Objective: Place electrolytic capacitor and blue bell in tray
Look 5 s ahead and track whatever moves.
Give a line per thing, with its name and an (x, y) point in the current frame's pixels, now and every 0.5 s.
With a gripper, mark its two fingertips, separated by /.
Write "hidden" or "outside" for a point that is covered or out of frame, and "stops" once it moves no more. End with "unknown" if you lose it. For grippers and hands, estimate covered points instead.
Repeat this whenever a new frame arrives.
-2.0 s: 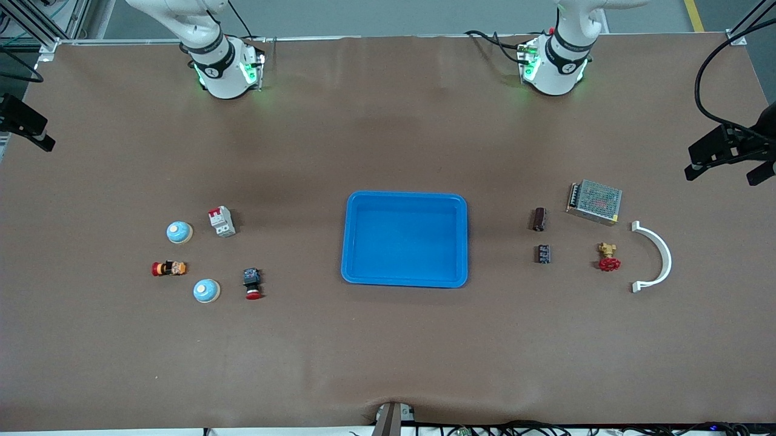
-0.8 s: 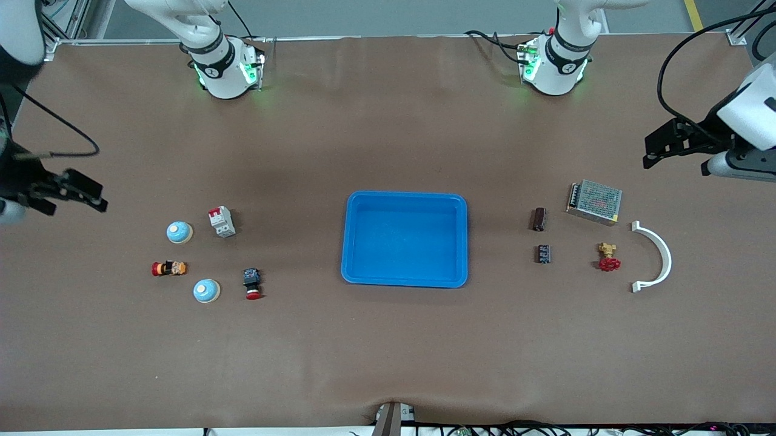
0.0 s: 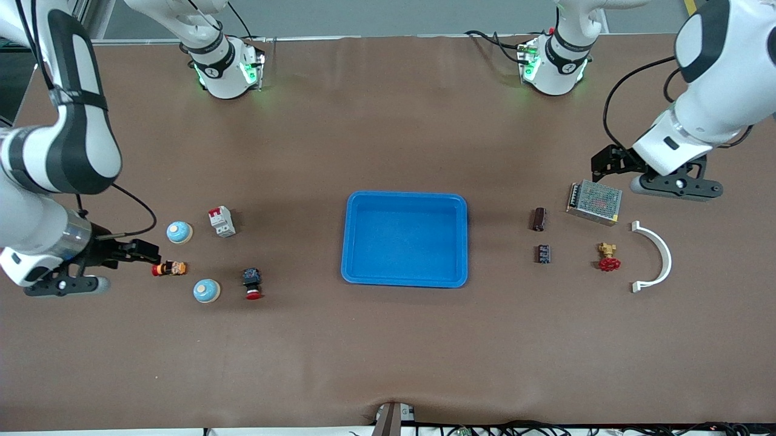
robot's left gripper: (595, 179)/(639, 185) (557, 181)/(596, 188) (543, 185)/(579, 193) (538, 190)/(572, 197) (532, 196)/(565, 203) (526, 205)/(557, 212) (525, 215)/(555, 222) stops
robot's right gripper: (118, 264)/(157, 261) (151, 277)/(188, 272) (165, 281)/(200, 277) (176, 287)/(209, 282) (185, 294)/(217, 289) (185, 296)/(217, 290) (188, 295)/(219, 289) stops

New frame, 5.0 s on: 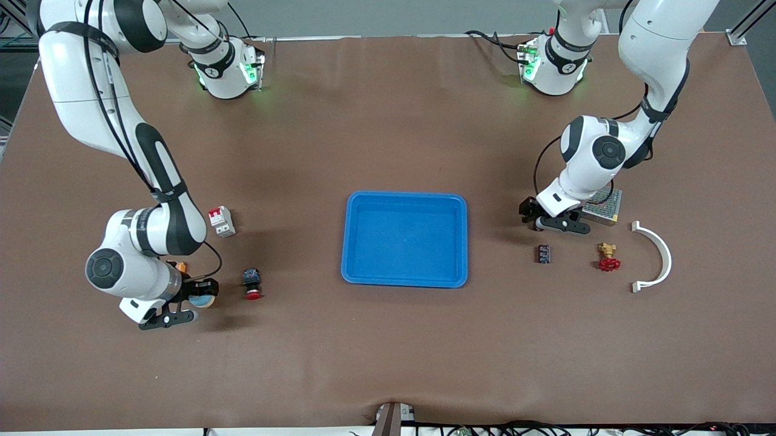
blue bell: (201, 296) (204, 296) (253, 285) (303, 268) (330, 257) (352, 248) (368, 239) (375, 233) stops
dark brown electrolytic capacitor: (540, 219) (540, 219) (542, 220) (563, 219) (551, 219) (532, 218) (513, 218) (486, 214) (470, 214) (458, 214) (448, 215)
robot's left gripper: (524, 220)/(554, 227) (530, 222)/(549, 226) (537, 224)/(547, 226) (560, 227)/(570, 226) (550, 221)/(559, 214) (527, 222)/(531, 212) (507, 223)/(507, 211) (479, 219)/(478, 208) (457, 213)/(456, 202) (450, 218)/(449, 208) (445, 217)/(445, 207)
robot's right gripper: (192, 297)/(214, 293) (197, 295)/(219, 293) (246, 282)/(269, 284) (297, 263)/(321, 268) (321, 257)/(344, 263) (344, 243)/(367, 249) (358, 235)/(379, 239) (363, 226)/(385, 230) stops

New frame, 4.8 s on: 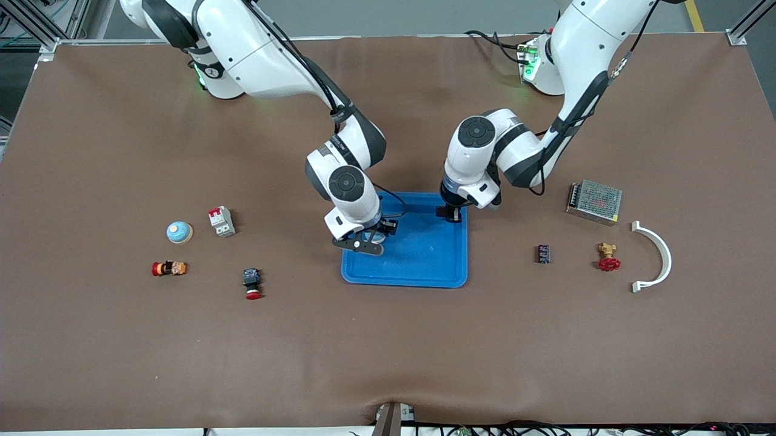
robot's left gripper: (448, 219)/(448, 209) (439, 213)/(439, 204) (438, 222)/(438, 212) (440, 226)/(441, 216) (441, 227)/(441, 215) (447, 241)/(446, 214) (452, 245)/(451, 216) (470, 261)/(476, 230) (490, 270)/(508, 244) (515, 272)/(544, 255) (536, 274)/(571, 270)
robot's right gripper: (366, 229)/(387, 232) (366, 228)/(389, 232) (364, 226)/(394, 231) (345, 221)/(378, 226) (282, 221)/(320, 226) (203, 233)/(243, 233) (121, 252)/(161, 244) (104, 267)/(143, 255) (114, 265)/(148, 253) (128, 255)/(161, 244) (134, 246)/(166, 235)

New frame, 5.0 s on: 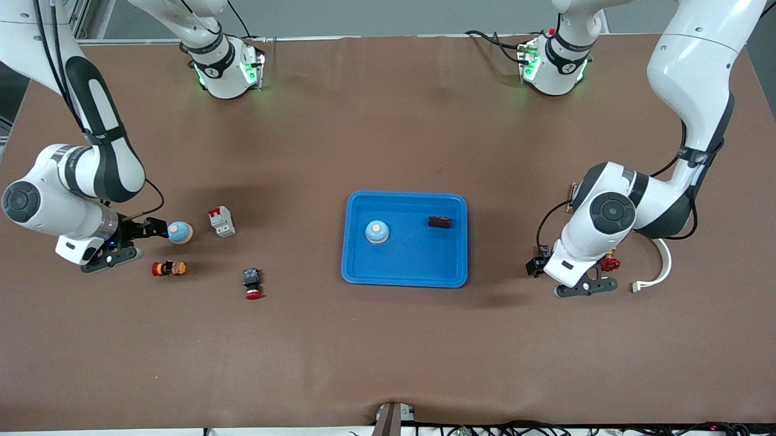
robot's left gripper: (536, 274)/(570, 269) (545, 273)/(581, 277) (543, 266)/(576, 267) (529, 253)/(561, 256) (532, 244)/(565, 247) (529, 246)/(561, 249) (530, 249)/(562, 252) (530, 251)/(562, 255) (531, 253)/(563, 256) (530, 252)/(562, 256) (537, 255)/(551, 256)
robot's right gripper: (134, 246)/(165, 235) (143, 241)/(174, 230) (148, 241)/(179, 230) (152, 240)/(182, 229) (155, 239)/(185, 228) (160, 239)/(189, 228) (165, 241)/(194, 230) stops

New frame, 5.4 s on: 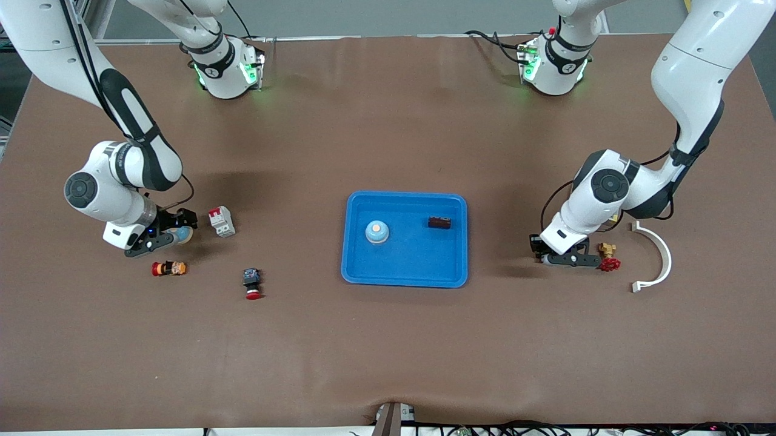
blue bell: (181, 233) (181, 233) (181, 233) (181, 233) (181, 233) (170, 233) (165, 234) (190, 237) (248, 235) (299, 240) (344, 239)
black electrolytic capacitor: (543, 254) (564, 258) (564, 262) (565, 265) (556, 269) (532, 264) (506, 257) (477, 246) (464, 242) (453, 245) (447, 251)
robot's left gripper: (538, 255)/(549, 256) (557, 261)/(568, 258) (557, 268)/(566, 262) (559, 272)/(567, 264) (551, 273)/(557, 263) (535, 271)/(537, 260) (503, 261)/(503, 249) (474, 248)/(475, 237) (462, 244)/(463, 233) (452, 252)/(453, 241) (447, 259)/(448, 248)
robot's right gripper: (165, 237)/(194, 226) (164, 236)/(193, 226) (165, 236)/(193, 226) (169, 235)/(190, 228) (170, 235)/(190, 228) (164, 235)/(185, 226) (151, 238)/(174, 228) (177, 240)/(202, 233) (236, 236)/(262, 233) (291, 238)/(316, 240) (335, 235)/(359, 238)

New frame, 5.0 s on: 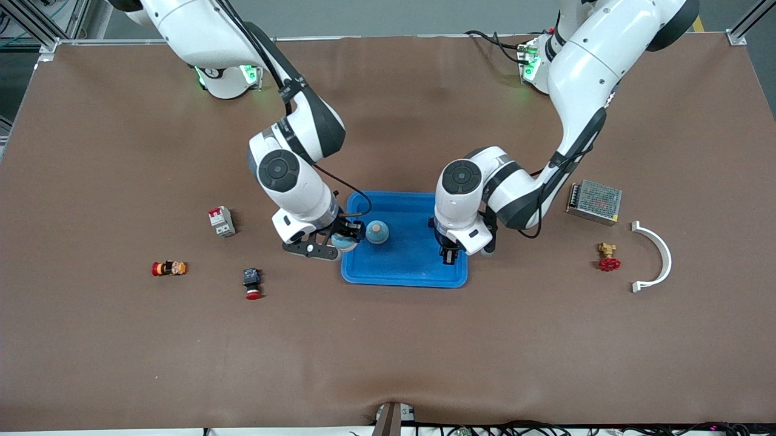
blue bell: (343, 239) (352, 246) (358, 250) (364, 250) (370, 251) stops
robot's left gripper: (447, 258)/(448, 247) (441, 260)/(442, 249) (438, 259)/(440, 248) (439, 259)/(440, 248) (438, 258)/(440, 248) (439, 266)/(443, 238) (449, 263)/(454, 233) (473, 270)/(484, 238) (519, 292)/(533, 260) (554, 324)/(571, 294) (573, 345)/(597, 321)
robot's right gripper: (334, 235)/(358, 238) (339, 244)/(363, 248) (351, 248)/(374, 252) (354, 252)/(377, 256) (360, 252)/(382, 255) (361, 250)/(383, 253) (365, 247)/(387, 250) (360, 248)/(391, 252) (357, 244)/(390, 250) (331, 201)/(369, 207) (251, 157)/(295, 159)

